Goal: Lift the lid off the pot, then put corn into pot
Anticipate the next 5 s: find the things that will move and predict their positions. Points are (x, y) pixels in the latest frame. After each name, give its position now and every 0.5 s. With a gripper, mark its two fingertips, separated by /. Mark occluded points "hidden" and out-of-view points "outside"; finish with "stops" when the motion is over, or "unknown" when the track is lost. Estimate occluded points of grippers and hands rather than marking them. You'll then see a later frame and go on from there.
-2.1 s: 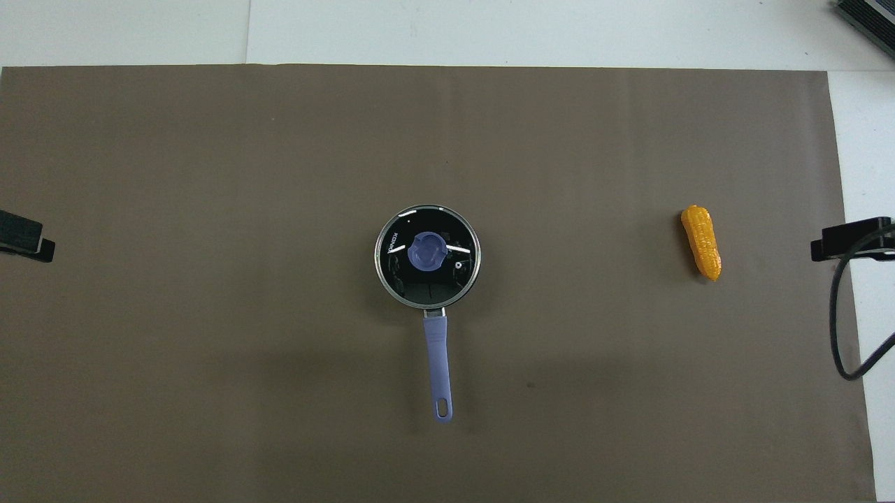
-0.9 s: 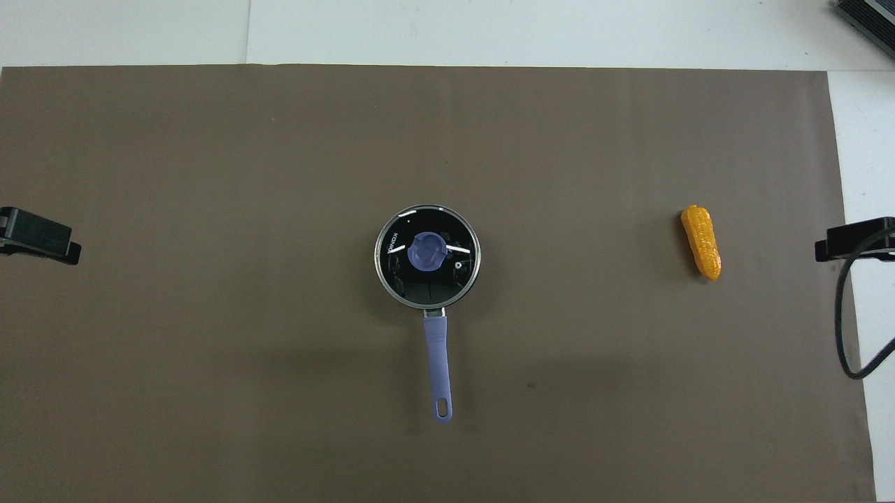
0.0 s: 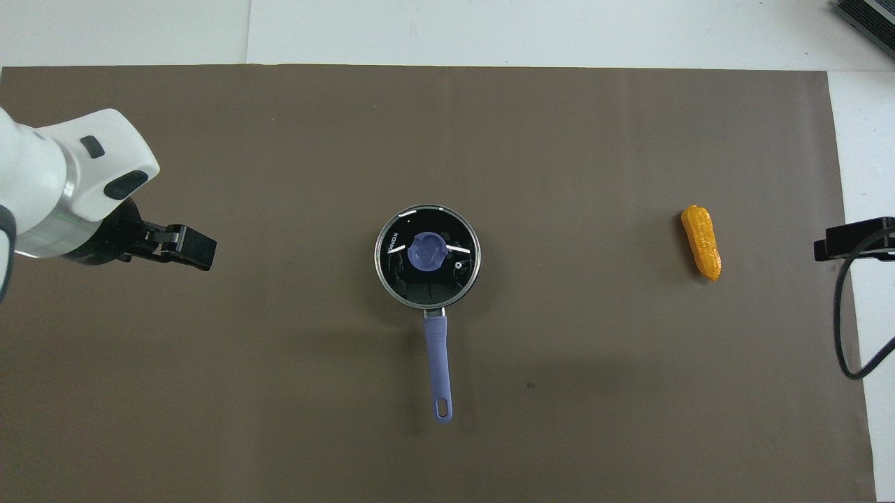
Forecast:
glass lid with blue knob: (428, 257) (428, 257) (428, 257) (428, 257) (428, 257) (428, 257) (428, 257) (428, 257) (424, 254) (385, 233) (301, 202)
yellow corn cob: (701, 242) (701, 242) (701, 242) (701, 242) (701, 242) (701, 242) (701, 242) (701, 242) (701, 242) (715, 234) (749, 237)
robot's left gripper: (199, 260)/(125, 253) (267, 259)/(197, 253) (350, 254)/(286, 251) (401, 252)/(342, 251) (424, 248)/(369, 250) (442, 256)/(386, 259) (454, 254)/(399, 256) (445, 254)/(408, 255) (445, 251)/(407, 253) (410, 230)/(369, 234) (317, 198)/(271, 197)
robot's right gripper: outside/(822, 251) (893, 244)/(813, 240) (791, 226)/(728, 224) (732, 208)/(679, 211) (728, 218)/(681, 227) (721, 225)/(675, 234) (720, 225)/(675, 234) (704, 229)/(685, 233) (704, 229)/(685, 233) (713, 218)/(693, 223) (753, 221)/(730, 226)

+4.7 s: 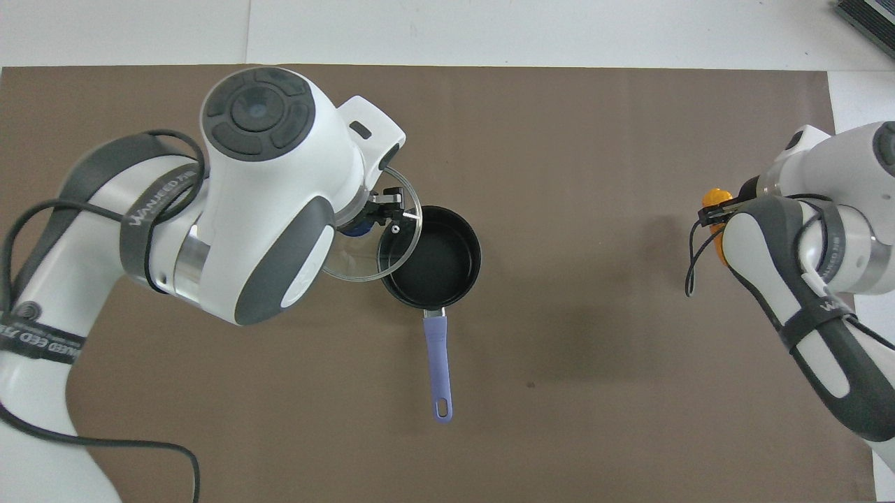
glass lid with blue knob: (365, 224) (266, 198) (164, 217) (81, 238) (95, 271) (133, 286) (159, 300) stops
yellow corn cob: (723, 229) (745, 239) (671, 238) (588, 241) (479, 262) (427, 267) (425, 262) stops
robot's left gripper: (379, 217)/(336, 221) (280, 192)/(234, 189) (156, 202)/(110, 194) (74, 241)/(28, 233) (93, 273)/(50, 265) (132, 287)/(94, 280) (161, 302)/(127, 298) (155, 281)/(103, 274) (129, 243)/(69, 241) (130, 223)/(63, 229) (101, 216)/(27, 221)
robot's right gripper: (725, 214)/(704, 219) (758, 221)/(735, 226) (713, 204)/(689, 209) (589, 228)/(564, 229) (491, 249)/(468, 249) (440, 265)/(418, 265) (438, 254)/(416, 253) (436, 248)/(414, 246) (443, 257)/(399, 252) (467, 236)/(414, 229) (578, 210)/(517, 200)

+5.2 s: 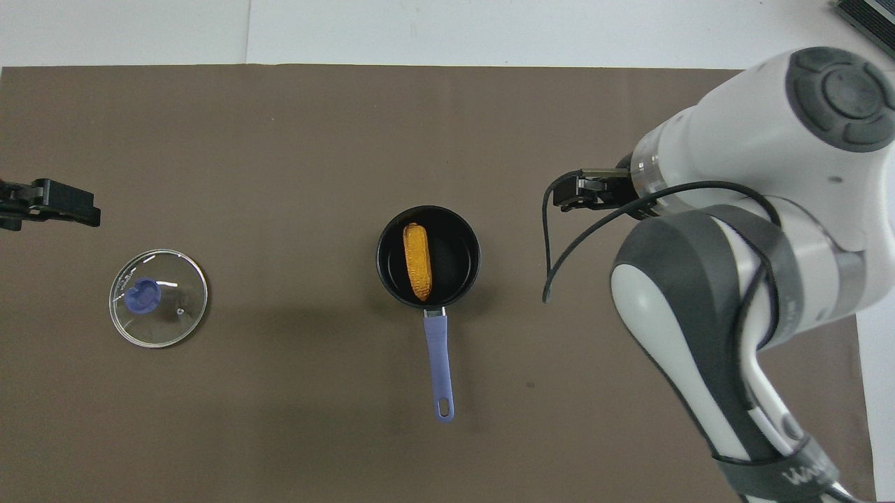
robot's left gripper: (89, 217)/(13, 221) (65, 229)/outside (61, 235)/outside (57, 241)/outside stops
robot's right gripper: (634, 210)/(569, 205) (752, 247)/(684, 247) (833, 270)/(766, 269) (877, 242)/(803, 242) outside/(832, 233) outside/(821, 233) (894, 239)/(811, 244) (889, 251)/(806, 255) (893, 257)/(809, 260) stops

